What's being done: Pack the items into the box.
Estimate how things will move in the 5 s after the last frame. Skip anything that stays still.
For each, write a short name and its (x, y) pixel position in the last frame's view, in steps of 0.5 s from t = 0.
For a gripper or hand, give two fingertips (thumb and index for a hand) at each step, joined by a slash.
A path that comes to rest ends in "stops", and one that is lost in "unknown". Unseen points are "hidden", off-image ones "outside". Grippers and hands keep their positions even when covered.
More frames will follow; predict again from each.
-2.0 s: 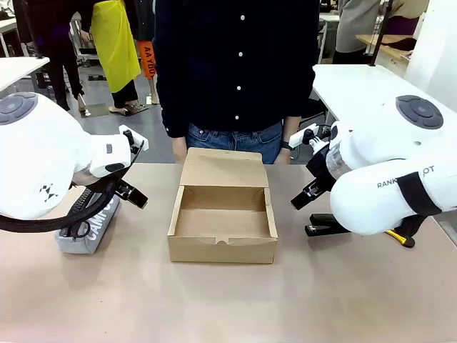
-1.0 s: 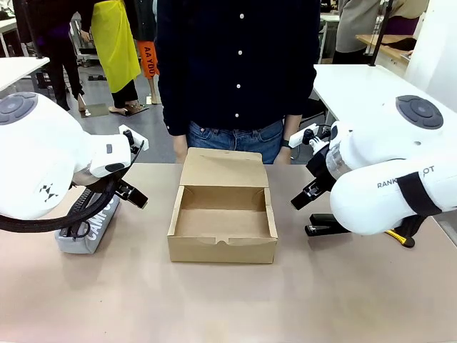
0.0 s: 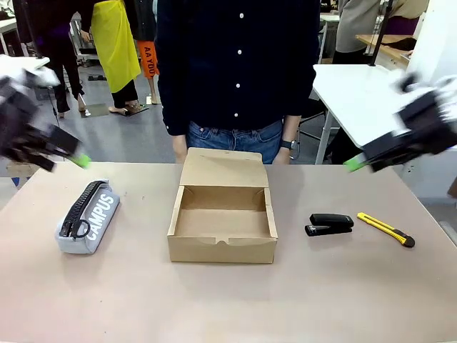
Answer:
hand on the left: (186, 166)/(181, 175) (194, 151)/(192, 159) (201, 135)/(202, 142) (154, 131)/(136, 143) (140, 143)/(111, 156) (140, 141)/(112, 154) (141, 141)/(114, 154) (142, 140)/(117, 155) (143, 140)/(118, 154) stops
robot's left gripper: (90, 167)/(60, 168) outside outside outside outside outside (51, 144)/(27, 167) (78, 172)/(45, 181) (79, 181)/(46, 186) (95, 211)/(64, 207) (97, 219)/(66, 213)
robot's right gripper: (367, 171)/(344, 170) outside outside outside stops

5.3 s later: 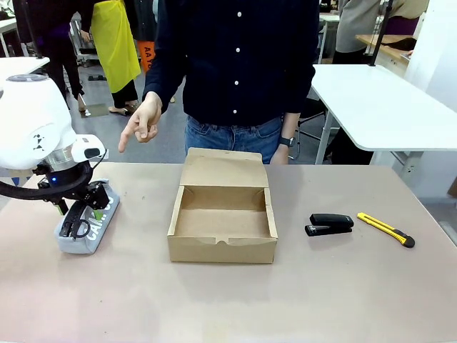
gray CAMPUS pencil case: (88, 217) (88, 217) (83, 216) (70, 205) (56, 193) (52, 184) (62, 178) (154, 185) (242, 195) (233, 203) (224, 210)
hand on the left: (144, 137)/(121, 152) (146, 136)/(124, 151) (141, 134)/(119, 149) (152, 147)/(136, 159) (163, 160)/(154, 170) (170, 168)/(165, 176) outside outside outside outside outside
hand on the right: (270, 165)/(274, 174) (270, 164)/(274, 174) (267, 164)/(271, 173) (264, 164)/(268, 173) (260, 164)/(265, 173) (260, 164)/(264, 173) (264, 165)/(268, 174) (273, 165)/(277, 174) (282, 164)/(285, 174) stops
robot's left gripper: (97, 218)/(66, 212) (90, 217)/(77, 215) (86, 216)/(79, 215) (82, 214)/(79, 214) (62, 188)/(60, 187) (44, 191)/(42, 189) (55, 184)/(53, 182) (175, 164)/(174, 161) (238, 191)/(238, 188) (240, 192)/(240, 190) (224, 206)/(225, 203)

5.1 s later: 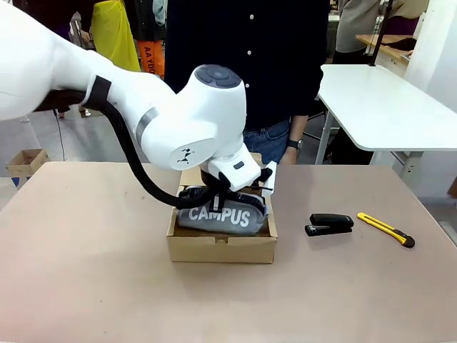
gray CAMPUS pencil case: (222, 212) (222, 217) (221, 222) stops
hand on the right: (279, 166)/(283, 175) (278, 165)/(283, 175) (278, 165)/(282, 174) (278, 165)/(282, 174) (278, 165)/(282, 174) (278, 165)/(282, 174) (278, 165)/(282, 174) (278, 165)/(282, 174) (278, 164)/(281, 174) (275, 150)/(275, 160) (303, 168)/(323, 186)
robot's left gripper: (220, 212)/(221, 209) (220, 222)/(221, 219) (223, 229)/(226, 209) (224, 230)/(228, 207) (226, 222)/(230, 195) (185, 162)/(186, 138) (70, 169)/(71, 161) (28, 215)/(36, 211) (32, 204)/(38, 199) stops

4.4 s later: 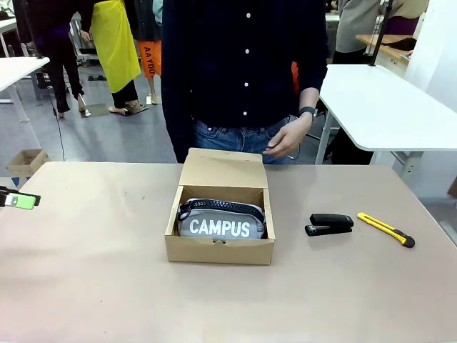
hand on the right: (268, 146)/(264, 153) (303, 168)/(323, 186) (301, 167)/(320, 186) (300, 166)/(318, 185) (299, 166)/(317, 184) (298, 165)/(317, 184) (297, 165)/(316, 184) stops
robot's right gripper: outside outside outside outside (423, 180)/(422, 171) (399, 195)/(400, 200) (392, 187)/(395, 198) (361, 164)/(376, 189) (364, 166)/(384, 190) (353, 172)/(371, 198) (338, 195)/(349, 222)

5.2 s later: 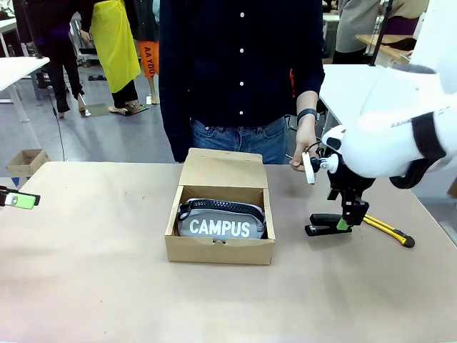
black stapler: (329, 224) (329, 224) (329, 224) (330, 225) (335, 225) (358, 219) (374, 204) (330, 190) (238, 189) (224, 203) (223, 199)
hand on the right: (294, 165)/(313, 184) (293, 165)/(311, 183) (292, 165)/(310, 183) (292, 165)/(310, 183) (291, 162)/(304, 178) (280, 148)/(276, 156) (269, 165)/(273, 174) (267, 166)/(271, 175) (267, 166)/(271, 175) (271, 167)/(275, 176) (279, 166)/(282, 176)
robot's right gripper: (332, 201)/(341, 228) (328, 213)/(334, 238) (329, 219)/(332, 233) (329, 221)/(332, 234) (330, 225)/(333, 233) (360, 217)/(365, 226) (374, 208)/(380, 218) (332, 182)/(337, 192) (232, 185)/(236, 195) (223, 201)/(228, 210) (223, 199)/(224, 207)

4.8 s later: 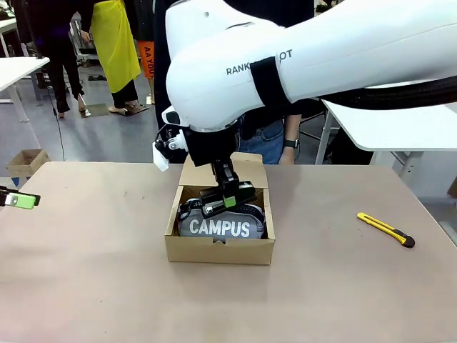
black stapler: (228, 199) (217, 200) (216, 225) (217, 244) stops
hand on the left: outside outside outside outside outside outside outside outside (197, 163)/(193, 172) (201, 167)/(194, 179) (208, 174)/(196, 189)
hand on the right: (278, 166)/(281, 176) (280, 166)/(283, 176) (278, 166)/(281, 176) (276, 166)/(279, 175) (276, 166)/(279, 175) (276, 166)/(279, 175) (276, 166)/(280, 175) (276, 166)/(280, 175) (272, 164)/(277, 171) (261, 167)/(269, 176) (246, 173)/(258, 187)
robot's right gripper: (226, 196)/(230, 204) (217, 199)/(217, 207) (217, 188)/(218, 212) (219, 187)/(219, 211) (245, 178)/(242, 200) (392, 194)/(391, 206) outside outside outside stops

